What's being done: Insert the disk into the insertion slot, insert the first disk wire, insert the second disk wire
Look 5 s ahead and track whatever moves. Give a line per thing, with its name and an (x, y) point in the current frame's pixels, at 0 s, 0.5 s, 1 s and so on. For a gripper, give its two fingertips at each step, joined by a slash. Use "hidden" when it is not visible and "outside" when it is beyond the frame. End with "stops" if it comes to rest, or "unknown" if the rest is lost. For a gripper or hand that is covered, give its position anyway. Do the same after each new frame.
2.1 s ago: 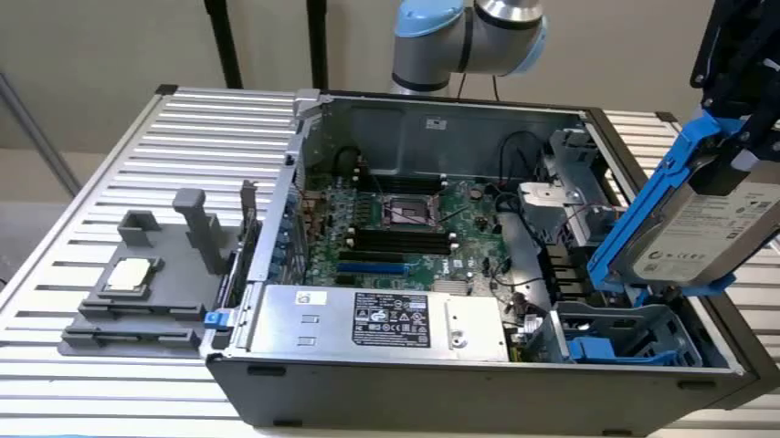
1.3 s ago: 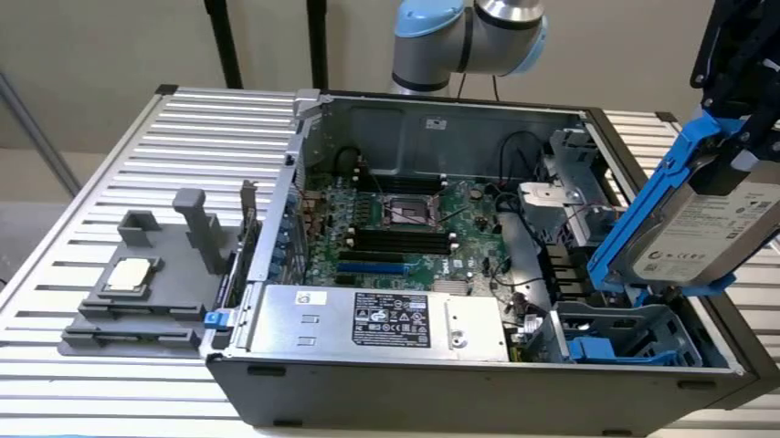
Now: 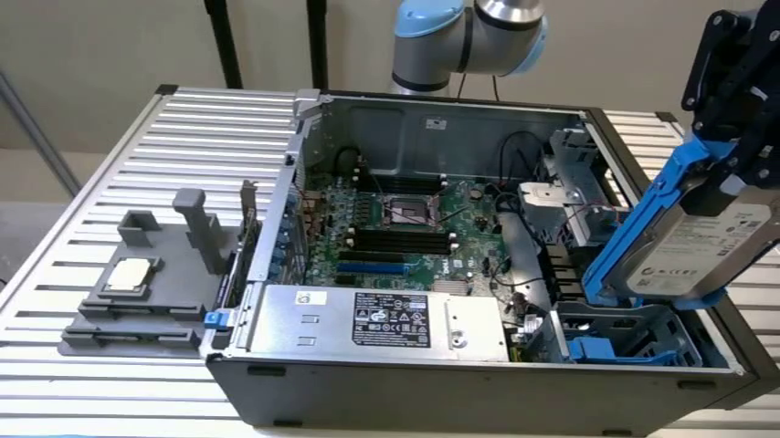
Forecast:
hard disk in blue caddy: (697, 236) (695, 249) (690, 257) (681, 262) (679, 265) (676, 268) (673, 270) (671, 271) stops
gripper: (680, 181)/(697, 204) (684, 197)/(702, 222) (677, 207)/(694, 233) (666, 213)/(682, 239) (661, 218)/(677, 244) (658, 222)/(674, 248) (655, 226)/(671, 252) (654, 228)/(670, 254) stops

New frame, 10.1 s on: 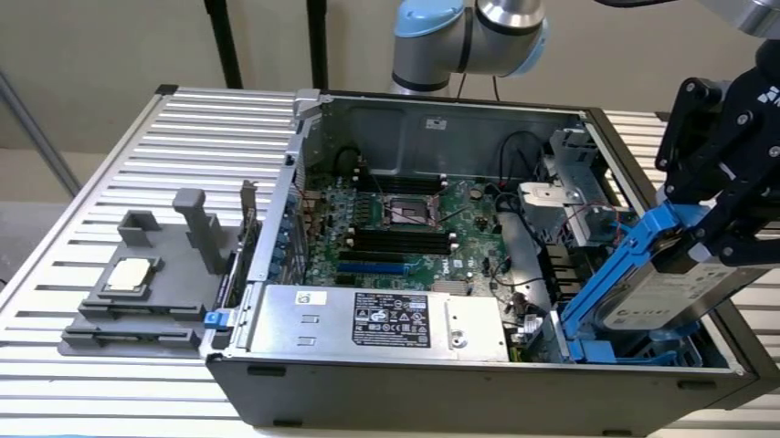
hard disk in blue caddy: (672, 281) (671, 282) (670, 282) (669, 281) (668, 280) (666, 280) (665, 280) (663, 281) (661, 282) (652, 294) (641, 313)
gripper: (653, 238)/(668, 265) (651, 240)/(667, 267) (651, 240)/(667, 267) (651, 240)/(666, 266) (650, 239)/(665, 266) (649, 238)/(663, 265) (647, 237)/(662, 264) (645, 239)/(659, 265) (643, 240)/(658, 266) (641, 243)/(655, 269) (639, 243)/(654, 272)

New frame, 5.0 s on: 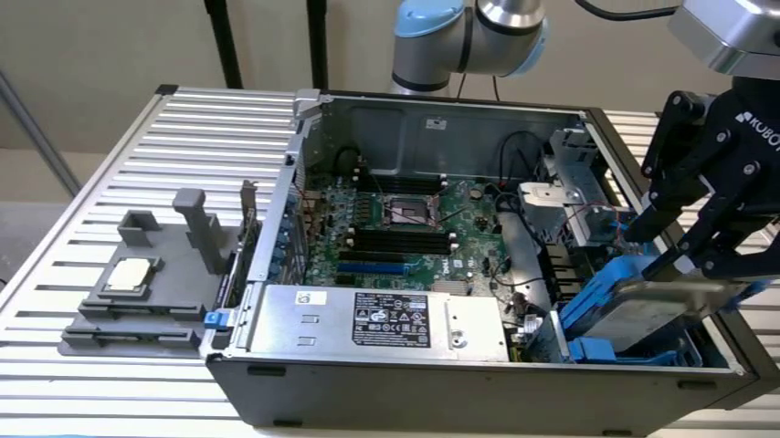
hard disk in blue caddy: (641, 313) (616, 339) (601, 355) stops
gripper: (639, 243)/(654, 272) (637, 240)/(656, 276) (637, 240)/(656, 276) (637, 240)/(656, 276) (637, 240)/(656, 276) (637, 240)/(656, 276) (639, 240)/(658, 276) (661, 245)/(681, 281) (681, 252)/(701, 287) (686, 263)/(701, 288) (684, 277)/(686, 281)

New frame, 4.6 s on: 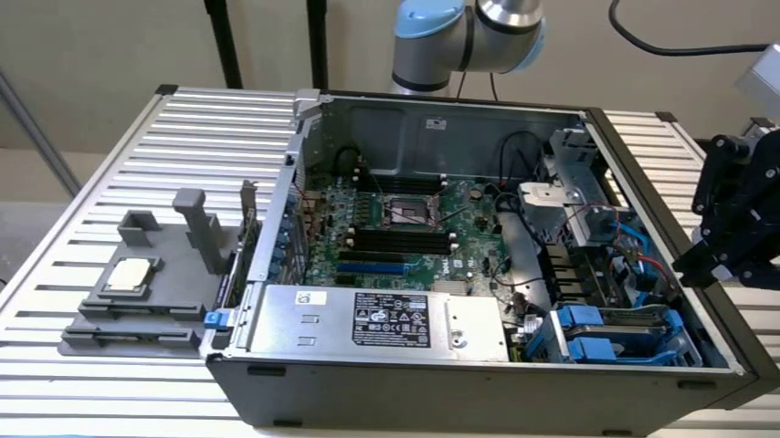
gripper: (686, 267)/(697, 285) (683, 278)/(684, 280) (676, 281)/(676, 281) (667, 281)/(667, 282) (655, 276)/(655, 277) (641, 267)/(642, 269) (625, 265)/(629, 272) (616, 268)/(620, 276) (624, 282)/(628, 291) (640, 294)/(644, 303) (655, 299)/(661, 310)

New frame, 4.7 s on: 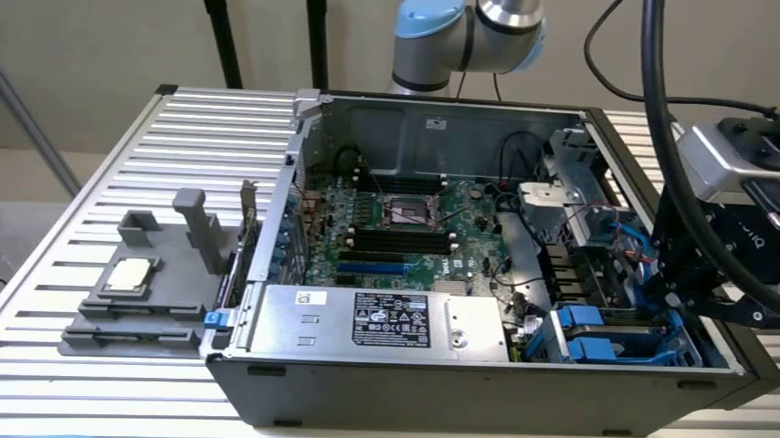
gripper: (647, 296)/(651, 305) (658, 298)/(667, 315) (665, 300)/(675, 318) (663, 301)/(673, 319) (661, 299)/(672, 317) (660, 298)/(671, 316) (658, 300)/(669, 318) (658, 300)/(668, 316) (659, 304)/(664, 311) (641, 303)/(645, 310) (631, 302)/(636, 309)

